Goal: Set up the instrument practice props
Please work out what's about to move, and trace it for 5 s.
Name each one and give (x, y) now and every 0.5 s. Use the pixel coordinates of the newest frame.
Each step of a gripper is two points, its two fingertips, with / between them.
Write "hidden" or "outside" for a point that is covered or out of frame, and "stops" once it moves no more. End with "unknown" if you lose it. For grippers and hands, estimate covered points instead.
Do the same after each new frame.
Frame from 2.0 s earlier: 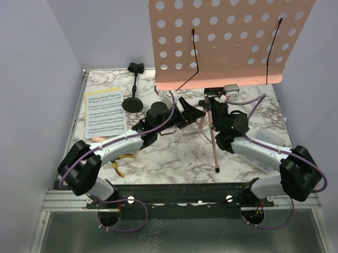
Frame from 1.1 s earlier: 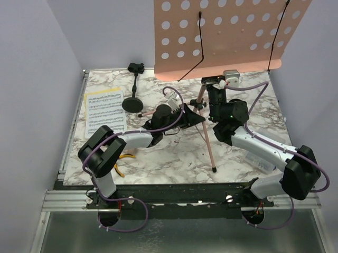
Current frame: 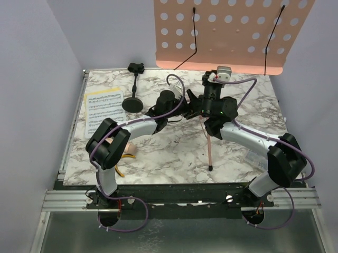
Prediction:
pink music stand: (224, 45) (224, 43) (218, 41) (220, 42) (216, 41) stops
robot's left gripper: (203, 112)/(210, 106) (205, 110)/(209, 106) (200, 112)/(203, 110) stops
robot's right gripper: (213, 58)/(218, 58) (212, 54)/(217, 54) (208, 55)/(212, 55) (207, 56)/(212, 56) (194, 62)/(209, 61) (207, 105)/(227, 98) (219, 110)/(235, 107) (210, 114)/(217, 105) (208, 107)/(213, 98) (206, 104)/(210, 96) (206, 101)/(207, 99)

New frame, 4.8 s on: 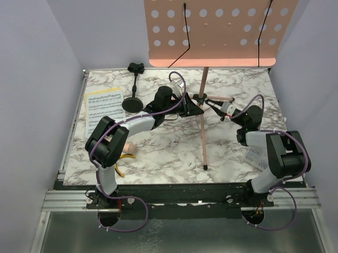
robot's right gripper: (206, 101)/(207, 100) (205, 97)/(206, 97) (203, 99)/(203, 100) (208, 92)/(205, 108) (214, 113)/(225, 106) (208, 105)/(215, 95) (205, 105)/(211, 94) (203, 103)/(207, 96) (205, 98)/(205, 97) (209, 101)/(209, 101) (210, 101)/(210, 102)

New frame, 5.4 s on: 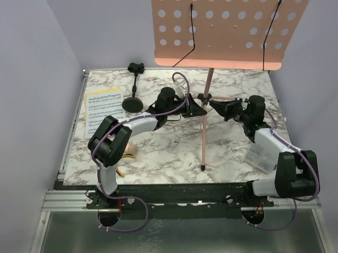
pink music stand: (222, 42) (224, 43) (225, 43) (225, 43) (225, 43) (225, 39) (226, 36) (224, 39) stops
robot's left gripper: (203, 113)/(205, 112) (204, 114)/(206, 114) (204, 114)/(206, 114) (204, 114)/(206, 114) (204, 115)/(206, 114) (204, 116)/(205, 116) (195, 133)/(197, 132) (190, 127)/(196, 124) (184, 123)/(193, 120) (136, 113)/(151, 107) (84, 138)/(94, 123)
robot's right gripper: (212, 103)/(212, 103) (231, 97)/(224, 108) (224, 108)/(233, 104) (215, 108)/(218, 102) (210, 104)/(213, 99) (214, 97)/(215, 95) (217, 92)/(217, 92) (219, 100)/(227, 108) (218, 111)/(231, 116) (217, 112)/(230, 115) (215, 115)/(227, 117)

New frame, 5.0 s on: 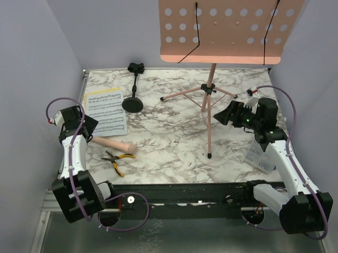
white sheet of music: (106, 114) (106, 114) (106, 114) (105, 113) (104, 111) (110, 110) (120, 123) (126, 130) (127, 130) (127, 130) (137, 130)
robot's left gripper: (85, 140)/(94, 124) (90, 144)/(94, 130) (88, 137)/(89, 128) (89, 136)/(89, 132) (85, 124)/(85, 124) (104, 111)/(104, 111) (132, 133)/(132, 133) (138, 145)/(138, 145) (125, 134)/(134, 125) (119, 122)/(130, 116) (122, 109)/(135, 106)
robot's right gripper: (214, 116)/(227, 117) (202, 123)/(216, 121) (201, 123)/(216, 122) (201, 123)/(216, 122) (203, 124)/(218, 123) (204, 120)/(218, 120) (172, 132)/(185, 129) (151, 138)/(166, 139) (148, 136)/(160, 144) (142, 138)/(148, 147) (154, 140)/(154, 140)

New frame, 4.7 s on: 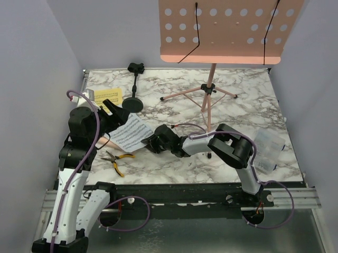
white sheet of music: (127, 131) (143, 129) (170, 149) (168, 161) (161, 158) (165, 144) (176, 130) (192, 98) (222, 60) (251, 38) (243, 30)
robot's left gripper: (118, 116)/(130, 110) (128, 107)/(140, 104) (158, 112)/(164, 118) (180, 144)/(176, 152) (177, 145)/(177, 145) (171, 130)/(171, 130) (168, 108)/(168, 108) (162, 83)/(162, 86) (165, 57)/(175, 56) (183, 41)/(193, 39) (192, 36)/(200, 35)
robot's right gripper: (143, 141)/(145, 144) (159, 129)/(159, 129) (180, 145)/(180, 145) (184, 157)/(184, 157) (180, 155)/(185, 143) (188, 152)/(194, 133) (189, 142)/(190, 136) (196, 113)/(196, 113) (231, 65)/(232, 65) (254, 43)/(254, 43) (247, 29)/(247, 29)

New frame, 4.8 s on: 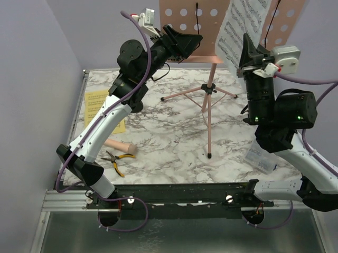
white sheet of music: (245, 31) (239, 29) (234, 28) (227, 26) (220, 25) (210, 28) (198, 28) (193, 28) (192, 27) stops
robot's left gripper: (190, 36)/(200, 35) (192, 33)/(199, 32) (199, 33)/(202, 33) (200, 31)/(200, 31) (199, 33)/(199, 33) (198, 34)/(198, 34) (197, 34)/(197, 34) (197, 35)/(197, 35) (195, 35)/(196, 35) (181, 35)/(192, 38) (159, 96)/(172, 101)
robot's right gripper: (248, 31)/(249, 31) (250, 25)/(250, 25) (247, 20)/(247, 20) (241, 18)/(241, 18) (233, 16)/(233, 16) (226, 17)/(226, 17) (210, 16)/(210, 16) (209, 15)/(209, 15) (206, 16)/(209, 14) (209, 23)/(234, 13) (211, 94)/(230, 79)

